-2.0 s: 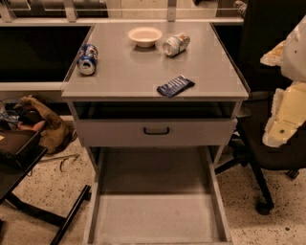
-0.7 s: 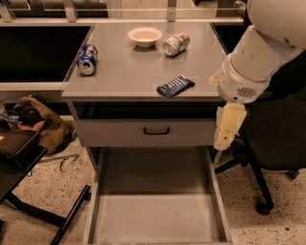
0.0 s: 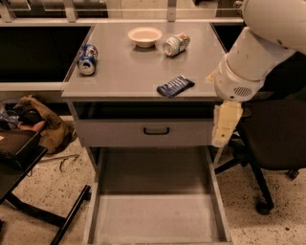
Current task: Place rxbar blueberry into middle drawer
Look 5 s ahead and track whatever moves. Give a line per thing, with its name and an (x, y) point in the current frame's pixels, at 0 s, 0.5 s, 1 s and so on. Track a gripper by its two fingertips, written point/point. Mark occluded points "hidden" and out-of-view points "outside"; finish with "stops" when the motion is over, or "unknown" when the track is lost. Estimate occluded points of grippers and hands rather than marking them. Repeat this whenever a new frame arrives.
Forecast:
robot gripper with yellow fingers: (218, 144)/(207, 78) (208, 138)/(196, 78) (198, 131)/(186, 78) (190, 125)/(177, 77) (185, 121)/(172, 75) (181, 117)/(167, 73) (178, 112)/(166, 71) (176, 110)/(166, 71) (175, 106)/(166, 72) (175, 104)/(166, 73) (175, 103)/(166, 73)

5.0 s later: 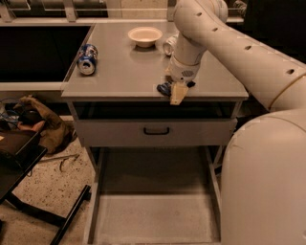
robot gripper with yellow fingers: (175, 103)/(166, 73) (174, 103)/(166, 73) (174, 103)/(165, 73) (174, 103)/(166, 73) (175, 103)/(166, 73) (176, 106)/(166, 73) (180, 115)/(166, 71) (179, 113)/(165, 67) (178, 111)/(164, 65) (175, 107)/(165, 70) (174, 102)/(167, 76)

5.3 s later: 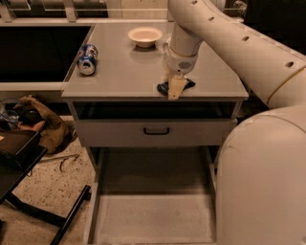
blue rxbar blueberry snack bar: (176, 86) (178, 86) (183, 80) (192, 91) (185, 128) (189, 135) (186, 152) (178, 173) (176, 180) (167, 198) (157, 210)
robot gripper with yellow fingers: (173, 98)/(168, 80) (174, 95)/(170, 80) (178, 89)/(175, 75) (186, 101)/(183, 85) (179, 136)/(176, 120) (182, 144)/(180, 128) (179, 161)/(176, 145) (173, 183)/(170, 167) (171, 190)/(167, 174) (163, 208)/(159, 193) (154, 220)/(151, 205)

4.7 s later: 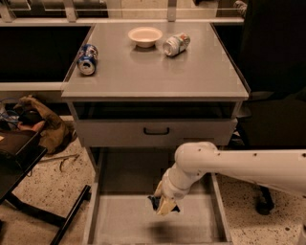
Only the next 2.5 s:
blue rxbar blueberry snack bar: (164, 204) (154, 213) (147, 218) (147, 217) (144, 218) (142, 219)
robot gripper with yellow fingers: (160, 213)/(157, 199) (151, 223)/(149, 208) (143, 227)/(142, 212) (143, 226)/(141, 211) (142, 226)/(140, 206) (142, 226)/(140, 202)

